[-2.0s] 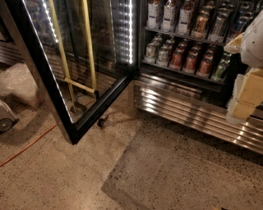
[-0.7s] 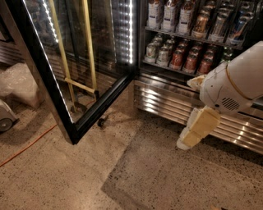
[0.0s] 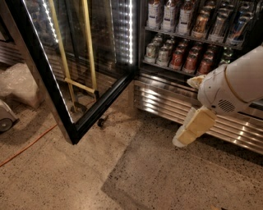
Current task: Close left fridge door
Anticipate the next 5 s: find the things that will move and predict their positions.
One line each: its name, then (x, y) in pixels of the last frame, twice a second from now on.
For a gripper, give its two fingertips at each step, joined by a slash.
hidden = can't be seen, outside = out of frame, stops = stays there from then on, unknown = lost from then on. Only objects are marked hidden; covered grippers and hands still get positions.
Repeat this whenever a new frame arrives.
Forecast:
steel-framed glass fridge door: (78, 52) (78, 52) (78, 52) (78, 52) (78, 52) (94, 53) (142, 53) (194, 56) (222, 67) (234, 78) (237, 80)
robot gripper: (175, 144)/(188, 82) (159, 134)/(173, 75) (152, 132)/(166, 74) (152, 121)/(161, 83) (153, 110)/(156, 93) (153, 102)/(153, 99) stops

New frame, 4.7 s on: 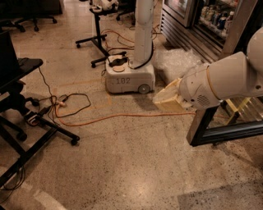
robot gripper: (154, 103)/(154, 99) (151, 102)/(151, 99) (143, 100)/(143, 97) (135, 96)/(135, 93) (135, 91)/(135, 89) (125, 92)/(125, 90) (111, 95)/(112, 92) (110, 94)/(110, 92) (115, 96)/(115, 94) (121, 99)/(121, 97) (135, 100)/(135, 97)

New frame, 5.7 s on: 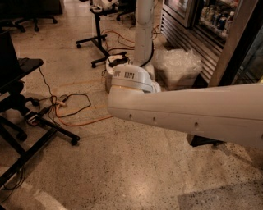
steel-framed glass fridge door: (237, 80) (237, 80) (237, 80) (237, 80) (237, 80) (235, 78) (230, 74) (224, 69) (223, 67) (220, 64) (228, 66)
robot gripper: (159, 98)/(159, 95) (162, 95)/(162, 92) (170, 87)/(169, 85) (178, 86)/(177, 84) (184, 85)/(183, 82) (189, 84)/(188, 81) (194, 84)/(193, 81) (200, 84)/(199, 81) (210, 85)/(209, 83) stops

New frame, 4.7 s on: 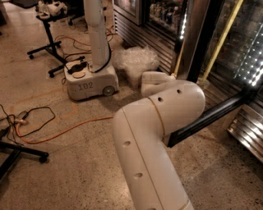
steel-framed glass fridge door: (219, 63) (233, 67) (237, 65) (237, 61) (236, 61) (236, 64) (237, 70) (237, 72) (237, 70) (234, 65) (225, 60)
robot gripper: (208, 85)/(208, 83) (208, 84)/(208, 82) (210, 83)/(209, 80) (219, 87)/(218, 84) (239, 100)/(239, 98) (247, 102)/(247, 99) (250, 93)/(251, 90) (250, 93)/(250, 90) (247, 92)/(248, 90) (244, 92)/(245, 89) (243, 92)/(244, 89)

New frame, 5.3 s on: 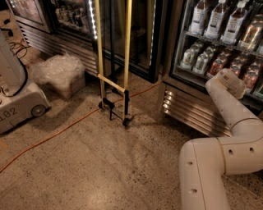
robot gripper: (242, 92)/(244, 89) (247, 91)/(248, 88) (249, 89)/(251, 87) (255, 97)/(256, 94) (251, 103)/(251, 100) (249, 103)/(249, 100) (247, 101)/(247, 98) (243, 96)/(243, 93) (242, 93)/(242, 90) (243, 91)/(243, 88) (243, 91)/(244, 88)

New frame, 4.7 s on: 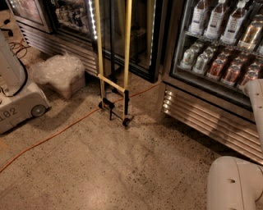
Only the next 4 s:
robot gripper: (243, 90)/(243, 88) (241, 91)/(241, 89) (233, 94)/(234, 91) (228, 100)/(228, 98) (222, 106)/(222, 104) (219, 109)/(220, 107) (219, 109)/(220, 107) (218, 109)/(221, 106) (214, 109)/(224, 103)

